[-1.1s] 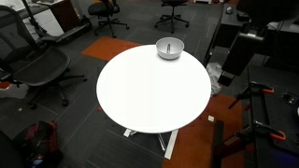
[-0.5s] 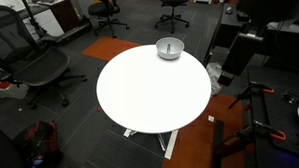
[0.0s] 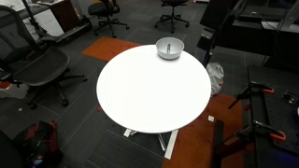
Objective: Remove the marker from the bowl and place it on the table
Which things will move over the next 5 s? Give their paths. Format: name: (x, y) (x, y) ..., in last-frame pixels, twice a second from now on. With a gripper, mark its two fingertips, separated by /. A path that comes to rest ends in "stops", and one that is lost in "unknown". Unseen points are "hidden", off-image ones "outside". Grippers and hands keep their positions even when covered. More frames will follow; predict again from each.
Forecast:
gripper: (218, 35)/(202, 47) outside outside outside (192, 0)/outside (188, 18)/(171, 12) (181, 28)/(165, 24) (180, 37)/(165, 34) (177, 44)/(163, 41) (179, 50)/(165, 48) (176, 50)/(167, 49)

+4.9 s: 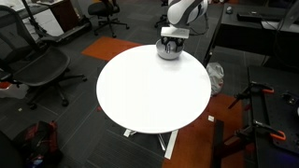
teal marker: (169, 49) (169, 49) (170, 43) (171, 36) (173, 32) (184, 43) (189, 57) (186, 69) (183, 78) (185, 77) (185, 77)
gripper: (177, 50)/(167, 49) (172, 50)/(169, 50) (171, 48)/(168, 48) (169, 34)/(166, 33) (172, 27)/(169, 27) (183, 40)/(180, 41) (187, 54)/(184, 56) (184, 67)/(182, 69) (182, 72)/(179, 75) (177, 72)/(167, 80) (181, 49)/(167, 56)

